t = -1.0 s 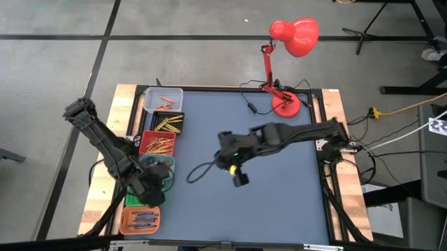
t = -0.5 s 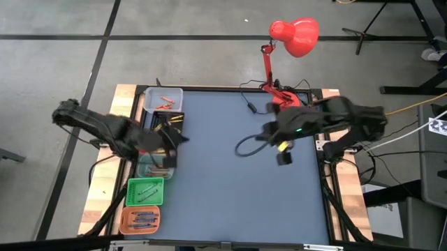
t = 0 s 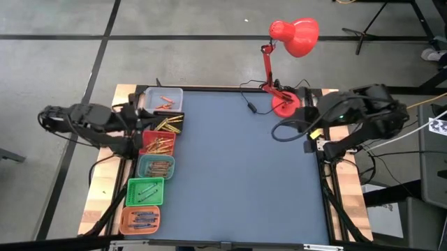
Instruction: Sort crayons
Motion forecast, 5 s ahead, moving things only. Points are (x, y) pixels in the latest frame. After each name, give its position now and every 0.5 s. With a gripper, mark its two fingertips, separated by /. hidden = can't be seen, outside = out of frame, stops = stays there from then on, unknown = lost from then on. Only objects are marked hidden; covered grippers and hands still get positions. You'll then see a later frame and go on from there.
robot's left gripper: (164, 118)/(164, 118) (165, 123)/(165, 123) (165, 125)/(165, 125) (170, 129)/(170, 129) (175, 132)/(175, 132) stops
robot's right gripper: (279, 125)/(279, 125) (283, 123)/(283, 123) (286, 131)/(286, 131) (289, 135)/(289, 135) (282, 142)/(282, 142) (281, 143)/(281, 143) (280, 144)/(281, 144) (281, 149)/(281, 149) (279, 136)/(279, 136) stops

